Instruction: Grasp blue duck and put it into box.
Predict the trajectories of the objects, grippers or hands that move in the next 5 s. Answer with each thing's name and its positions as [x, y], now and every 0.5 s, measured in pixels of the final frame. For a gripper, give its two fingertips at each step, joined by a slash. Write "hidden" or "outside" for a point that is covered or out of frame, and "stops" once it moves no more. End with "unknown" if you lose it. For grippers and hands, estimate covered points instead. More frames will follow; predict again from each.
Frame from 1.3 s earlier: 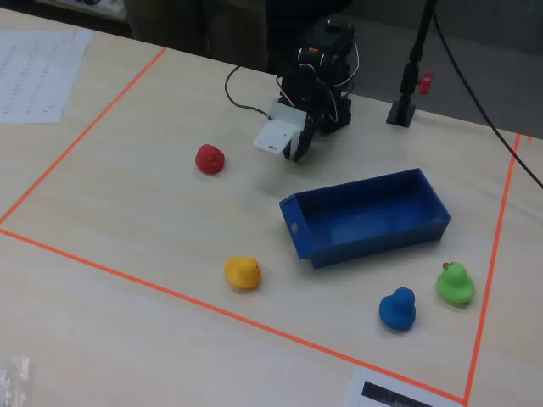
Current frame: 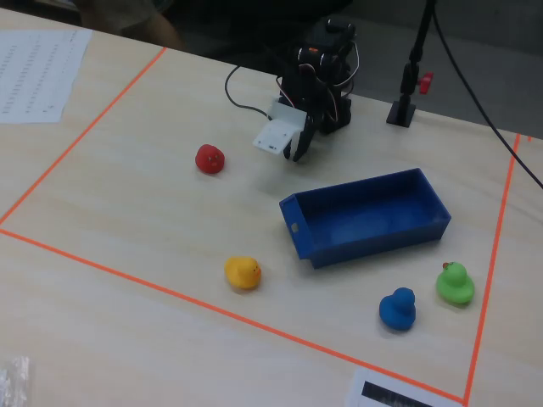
blue rubber duck: [397, 309] [397, 309] [397, 309] [397, 309] [397, 309] [397, 309] [397, 309] [396, 309] [395, 309] [392, 270] [388, 221]
black robot gripper: [288, 159]/[295, 161] [291, 160]/[299, 162] [283, 157]/[290, 159] [316, 193]/[337, 195] [349, 229]/[383, 231] [383, 265]/[429, 267] [384, 283]/[429, 285] [385, 293]/[423, 295] [386, 297]/[413, 299] [383, 258]/[407, 260] [380, 208]/[402, 210]

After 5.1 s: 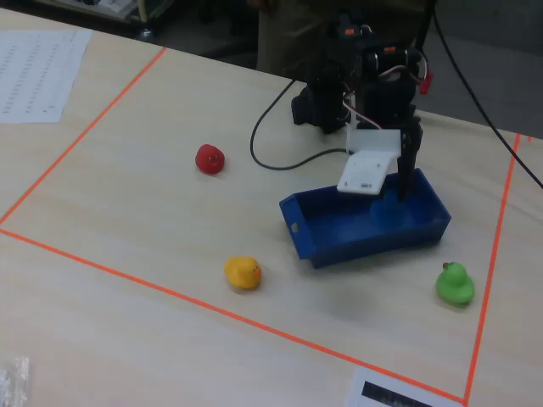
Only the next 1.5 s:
blue rubber duck: [388, 211] [376, 211] [364, 212] [352, 212]
black robot gripper: [379, 198]/[401, 200] [346, 185]/[363, 186] [313, 172]/[324, 172] [279, 159]/[286, 159]

